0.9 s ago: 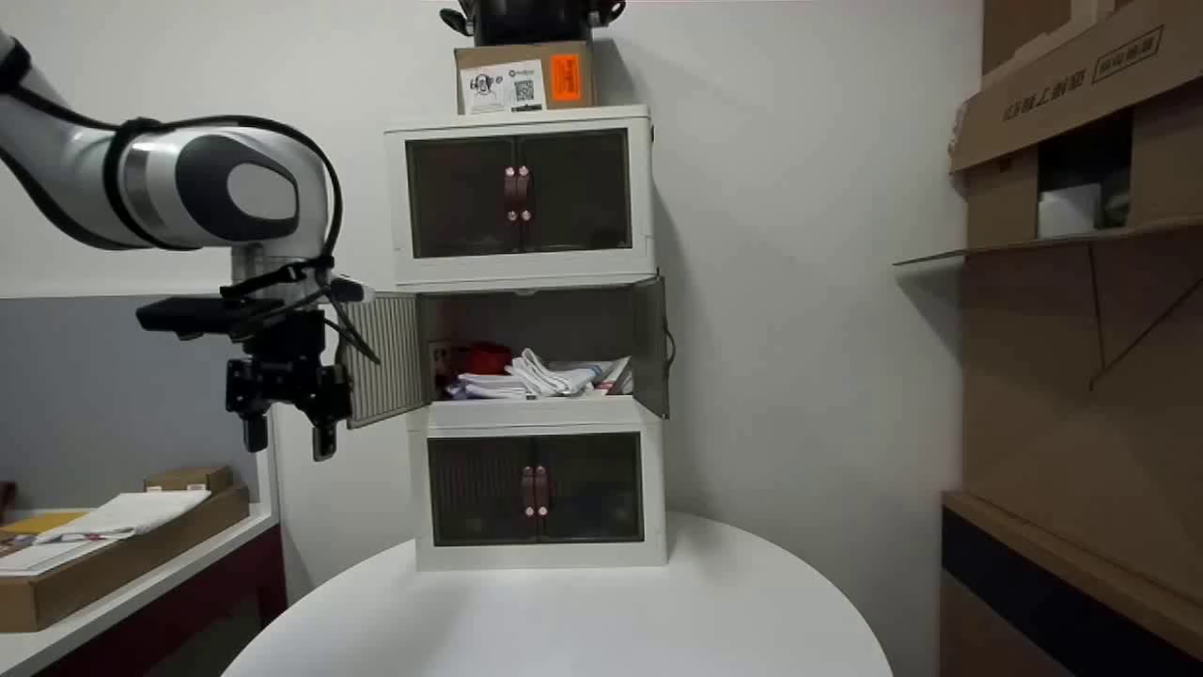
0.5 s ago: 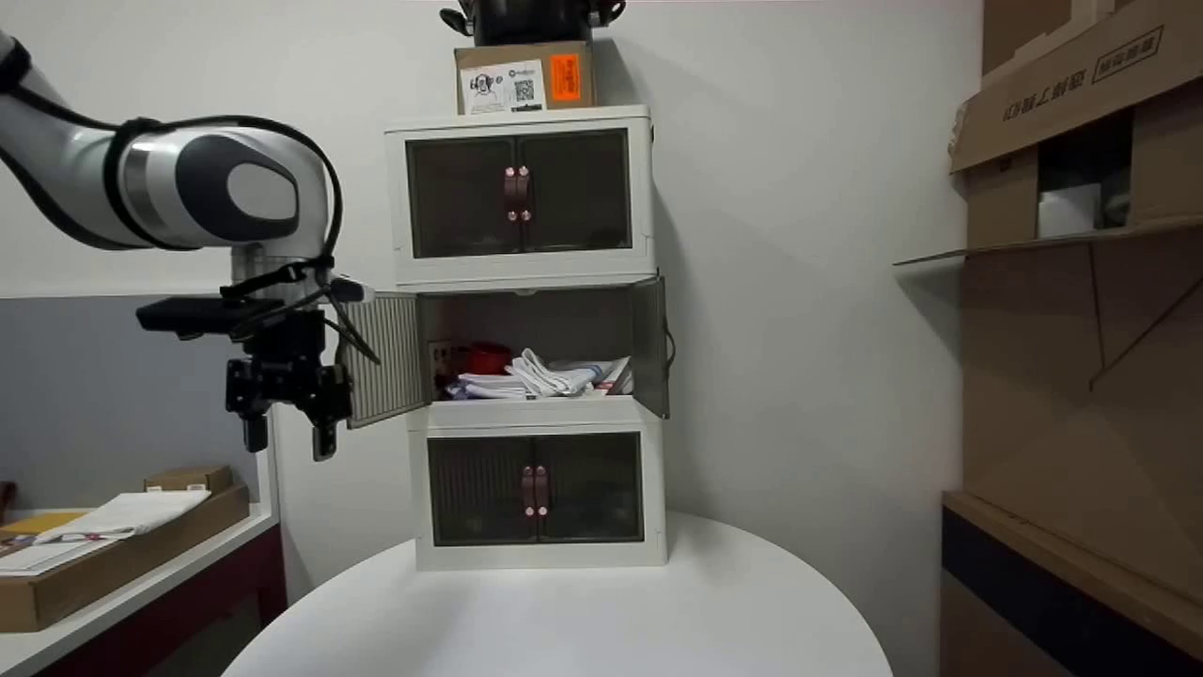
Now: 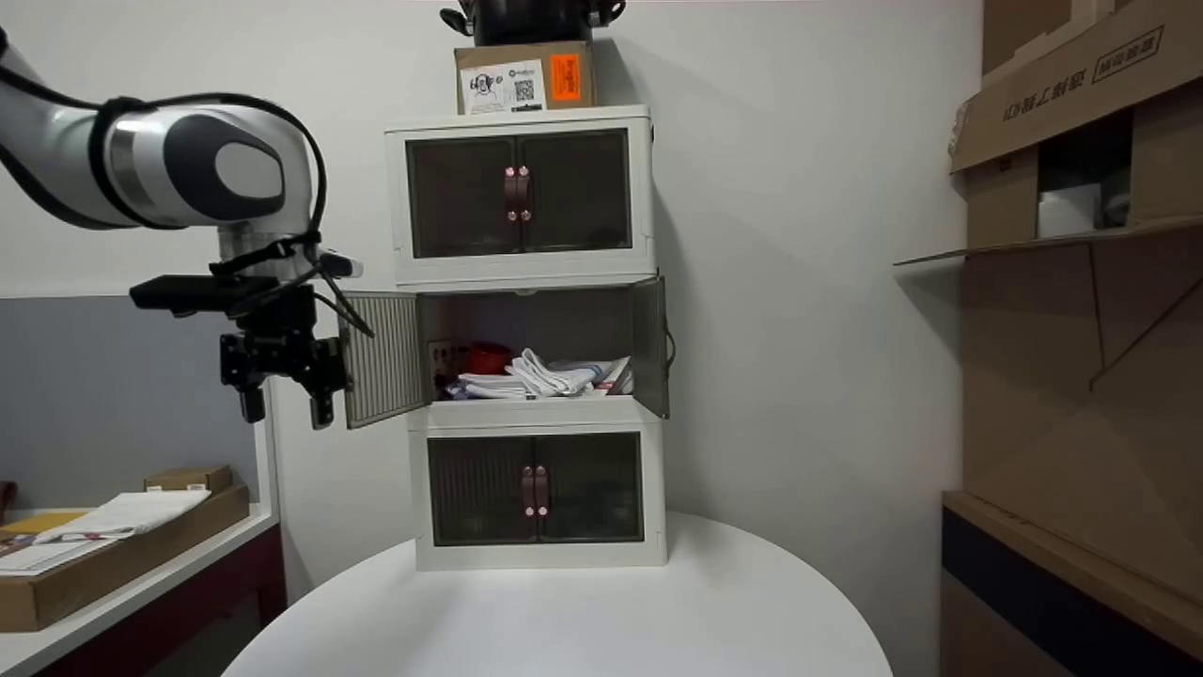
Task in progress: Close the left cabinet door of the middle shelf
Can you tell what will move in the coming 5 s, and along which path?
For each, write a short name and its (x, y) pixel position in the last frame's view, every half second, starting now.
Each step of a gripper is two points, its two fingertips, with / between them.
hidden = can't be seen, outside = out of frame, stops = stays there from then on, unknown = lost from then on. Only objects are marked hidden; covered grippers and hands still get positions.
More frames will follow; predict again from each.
translucent cabinet door: (383, 357) (383, 357) (383, 357) (384, 357) (391, 357) (406, 356) (429, 353) (453, 349) (464, 348) stops
gripper: (324, 426)/(262, 421) (339, 352)/(278, 352) (376, 305)/(320, 306) (386, 301)/(336, 297) (415, 304)/(371, 311) (439, 310)/(400, 321) (460, 284)/(429, 295) (476, 267)/(449, 276) (453, 315)/(415, 310) (468, 335)/(424, 334) (496, 313)/(453, 316)

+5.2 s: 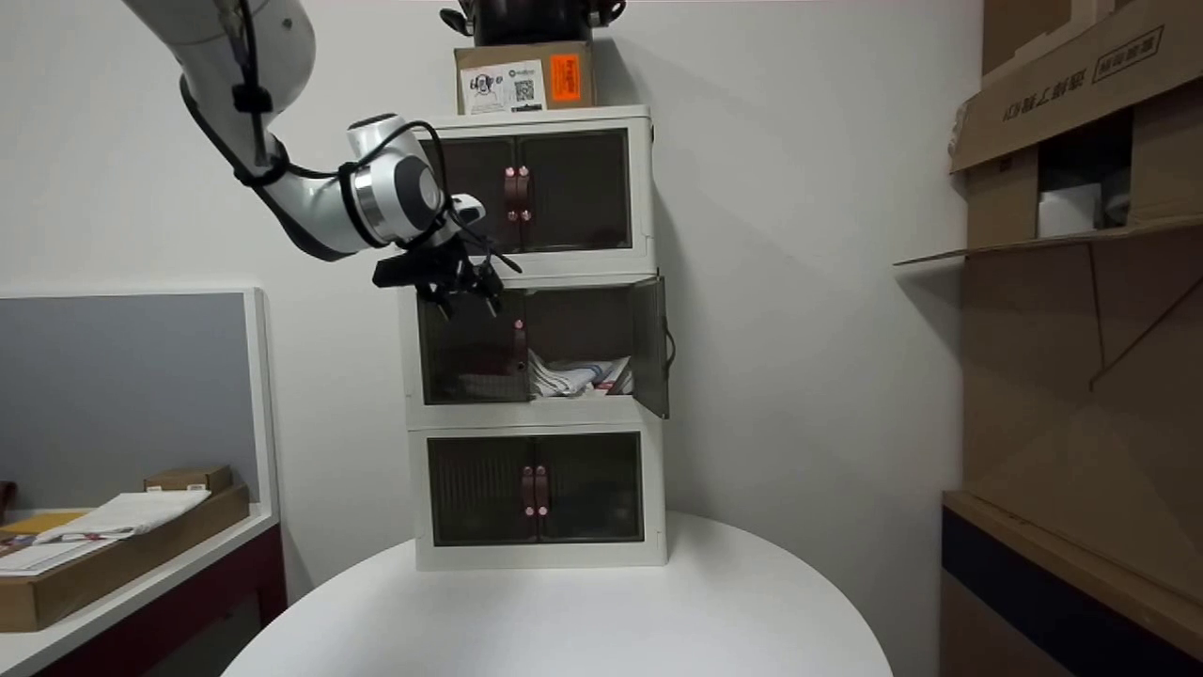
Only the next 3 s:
gripper: (496, 313)/(454, 316) (496, 321)/(452, 323) (502, 345)/(458, 344) (517, 373)/(474, 370) (504, 381)/(460, 375) (468, 396)/(419, 391) (428, 400)/(372, 396)

